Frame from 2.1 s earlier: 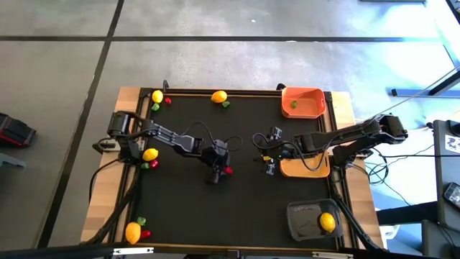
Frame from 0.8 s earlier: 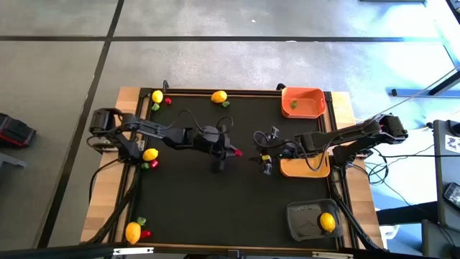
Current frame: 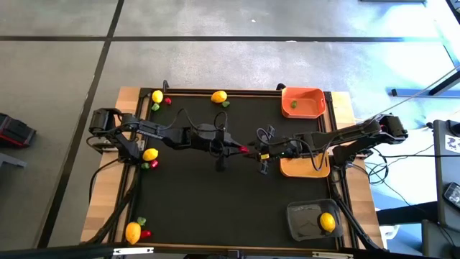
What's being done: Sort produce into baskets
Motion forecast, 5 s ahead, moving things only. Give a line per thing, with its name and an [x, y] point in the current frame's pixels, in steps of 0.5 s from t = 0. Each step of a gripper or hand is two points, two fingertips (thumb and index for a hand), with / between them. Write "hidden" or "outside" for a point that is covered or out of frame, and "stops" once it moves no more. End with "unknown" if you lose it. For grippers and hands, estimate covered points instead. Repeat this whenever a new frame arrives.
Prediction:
red pepper: [243, 149] [244, 149] [246, 148] [263, 148] [286, 150] [297, 153] [295, 156] [293, 157] [293, 157] hidden hidden
left gripper: [243, 147]/[241, 153] [243, 147]/[241, 153] [243, 146]/[240, 155] [241, 147]/[240, 157] [240, 147]/[240, 157] [240, 147]/[240, 157] [240, 147]/[240, 157] [240, 147]/[240, 157] [240, 147]/[240, 157] [238, 145]/[238, 155] [223, 132]/[226, 141]
right gripper: [247, 144]/[243, 155] [246, 146]/[244, 153] [248, 146]/[246, 151] [265, 146]/[263, 151] [287, 147]/[286, 153] [299, 150]/[297, 156] [296, 153]/[294, 159] [295, 154]/[293, 160] [295, 152]/[291, 161] [290, 151]/[287, 159] [280, 146]/[277, 153]

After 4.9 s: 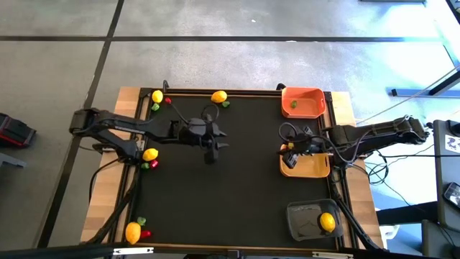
left gripper: [228, 135]/[230, 145] [205, 117]/[209, 126] [188, 105]/[193, 113] [175, 96]/[180, 103] [170, 97]/[176, 104] [167, 98]/[173, 105] [166, 98]/[172, 105] [165, 98]/[171, 104] [165, 98]/[170, 104] [165, 99]/[170, 103] [179, 97]/[183, 101]

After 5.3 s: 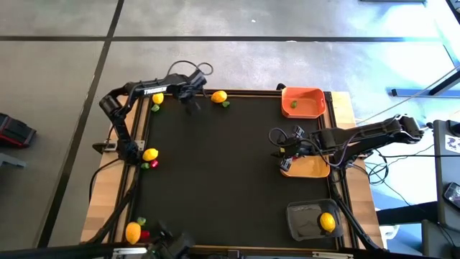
red strawberry: hidden hidden [235, 125] [252, 136] [259, 141] [260, 140] [261, 141] [283, 147] [296, 155] [294, 159] [292, 161]
left gripper: [188, 96]/[192, 100] [212, 108]/[215, 113] [234, 122]/[236, 127] [252, 133]/[251, 139] [259, 139]/[258, 144] [259, 138]/[258, 143] [255, 138]/[254, 144] [249, 140]/[248, 149] stops
right gripper: [274, 147]/[271, 154] [274, 147]/[272, 154] [271, 144]/[268, 153] [265, 138]/[260, 150] [260, 135]/[256, 147] [260, 138]/[257, 144] [261, 139]/[259, 145] [285, 144]/[282, 150] [297, 152]/[295, 158] [295, 156]/[293, 162] [293, 158]/[291, 164]

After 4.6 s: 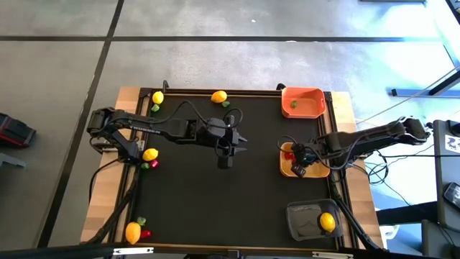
left gripper: [248, 140]/[247, 150] [248, 140]/[247, 150] [248, 140]/[247, 150] [248, 138]/[247, 148] [245, 127]/[247, 140] [234, 113]/[238, 123] [225, 103]/[229, 112] [224, 99]/[231, 106] stops
right gripper: [295, 157]/[293, 163] [293, 158]/[291, 164] [292, 156]/[290, 164] [291, 154]/[287, 163] [287, 149]/[283, 158] [286, 148]/[282, 156] [285, 146]/[282, 153] stops
human hand: outside outside outside outside outside outside outside [199, 247]/[194, 239] [200, 241]/[196, 232] stops

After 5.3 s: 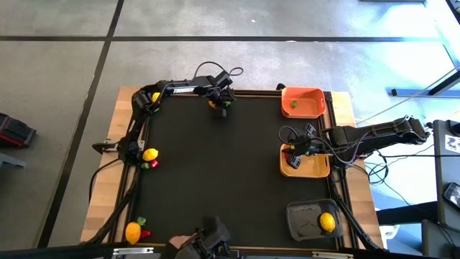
small green vegetable: [227, 104] hidden [251, 127] [255, 137] [257, 142] [258, 142] [258, 142] [259, 141] [265, 133] [271, 125] [279, 116]
left gripper: [224, 102]/[231, 105] [231, 102]/[235, 105] [245, 118]/[246, 123] [255, 135]/[253, 140] [257, 140]/[255, 145] [257, 140]/[255, 145] [257, 139]/[255, 145] [257, 139]/[254, 146] [255, 146]/[253, 155] [252, 150]/[251, 159] [250, 151]/[249, 160]
right gripper: [284, 143]/[281, 151] [281, 139]/[277, 149] [273, 131]/[267, 145] [261, 134]/[257, 149] [256, 137]/[255, 150] [257, 137]/[256, 148] [258, 138]/[256, 146] [258, 138]/[257, 144] [265, 131]/[263, 137] [271, 122]/[269, 128] [279, 114]/[277, 119]

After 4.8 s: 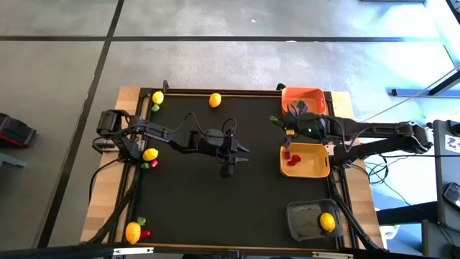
small green vegetable: [274, 119] [284, 111] [293, 105] hidden hidden hidden hidden hidden hidden hidden hidden
left gripper: [250, 151]/[249, 160] [250, 151]/[249, 160] [249, 151]/[249, 160] [249, 151]/[249, 160] [249, 152]/[249, 160] [249, 152]/[249, 160] [249, 152]/[249, 160] [248, 149]/[248, 158] [242, 137]/[243, 147] [236, 124]/[239, 136] [232, 117]/[236, 129]
right gripper: [275, 117]/[272, 122] [285, 109]/[283, 114] [293, 103]/[291, 108] [293, 104]/[291, 109] [293, 106]/[290, 111] [293, 105]/[289, 113] [292, 104]/[287, 112] [291, 102]/[286, 111] [284, 105]/[280, 113] [278, 107]/[273, 116] [274, 109]/[270, 118]

